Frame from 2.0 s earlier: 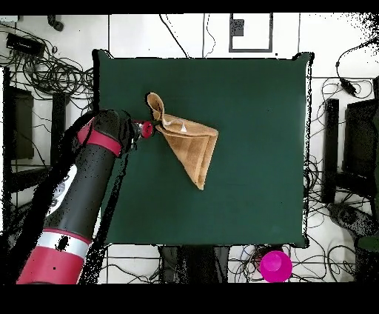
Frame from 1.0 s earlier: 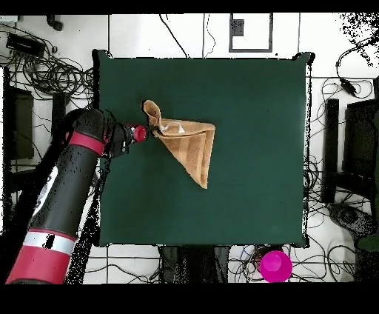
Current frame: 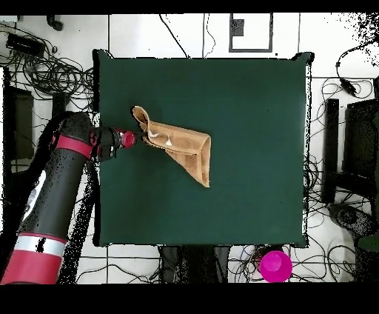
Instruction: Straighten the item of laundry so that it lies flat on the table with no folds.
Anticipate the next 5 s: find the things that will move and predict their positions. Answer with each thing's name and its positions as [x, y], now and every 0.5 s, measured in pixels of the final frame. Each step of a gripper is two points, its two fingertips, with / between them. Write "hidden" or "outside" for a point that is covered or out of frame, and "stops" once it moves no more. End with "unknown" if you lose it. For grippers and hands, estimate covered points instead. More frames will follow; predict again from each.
tan towel: [178, 147] [175, 149] [173, 150] [170, 153] [168, 154] [168, 156] [167, 155] stops
robot gripper: [146, 134]/[148, 137] [141, 139]/[143, 142] [136, 144]/[138, 146] [132, 148]/[135, 149] [130, 149]/[133, 150] [131, 150]/[134, 152] [134, 150]/[135, 152] [134, 150]/[136, 151] [134, 129]/[139, 133] [134, 80]/[146, 89] [157, 51]/[172, 62]

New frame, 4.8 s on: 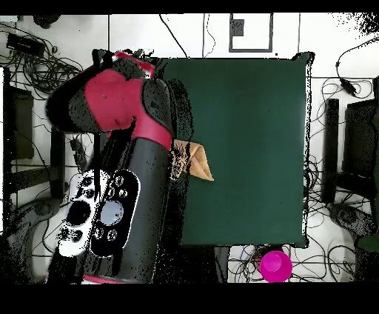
robot gripper: [147, 52]/[162, 63] [172, 50]/[187, 60] [186, 53]/[202, 63] [190, 71]/[206, 81] [200, 97]/[216, 107] [210, 119]/[224, 131] [212, 130]/[225, 143] [201, 131]/[214, 143] [180, 131]/[194, 140] [173, 136]/[188, 142] [183, 136]/[198, 140]

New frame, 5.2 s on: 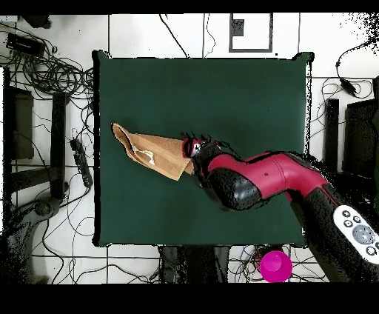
robot gripper: [188, 134]/[204, 138] [185, 134]/[201, 137] [181, 149]/[195, 156] [179, 164]/[191, 174] [174, 169]/[185, 180] [173, 171]/[184, 182] [173, 172]/[184, 183] [173, 170]/[184, 181] [175, 168]/[186, 178] stops

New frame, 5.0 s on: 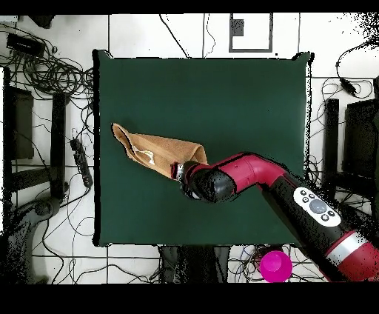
tan towel: [165, 154] [165, 154] [165, 154] [165, 154] [165, 154] [165, 154] [165, 155] [164, 152] [163, 144] [162, 140] [162, 139]
robot gripper: [178, 167]/[188, 178] [176, 173]/[186, 183] [175, 174]/[186, 185] [175, 175]/[185, 185] [176, 176]/[187, 185] [177, 176]/[188, 185] [177, 177]/[188, 185] [178, 171]/[190, 178] [179, 157]/[194, 159] [179, 149]/[194, 149] [180, 148]/[195, 146]

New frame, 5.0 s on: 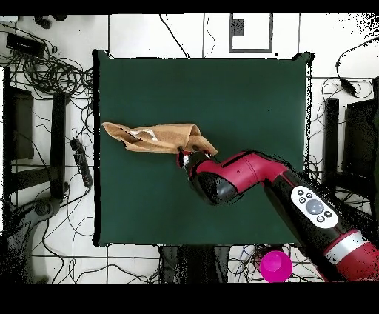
tan towel: [162, 139] [160, 133] [160, 130] stops
robot gripper: [180, 148]/[195, 146] [179, 135]/[195, 133] [181, 118]/[199, 117] [192, 108]/[211, 108] [210, 103]/[228, 104] [223, 95]/[241, 97] [211, 88]/[229, 88] [190, 94]/[208, 95] [176, 103]/[192, 103] [166, 102]/[182, 100] [165, 97]/[181, 94]

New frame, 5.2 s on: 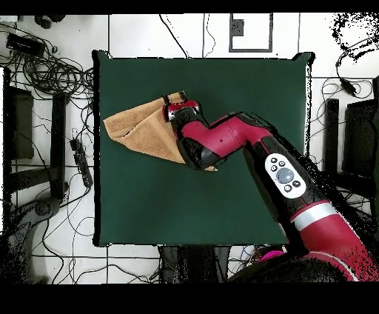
robot gripper: [165, 95]/[182, 92] [184, 97]/[200, 96] [181, 99]/[198, 98] [177, 93]/[194, 91] [167, 88]/[184, 85] [154, 92]/[171, 89] [154, 93]/[171, 90] [161, 94]/[178, 93] [171, 100]/[187, 101] stops

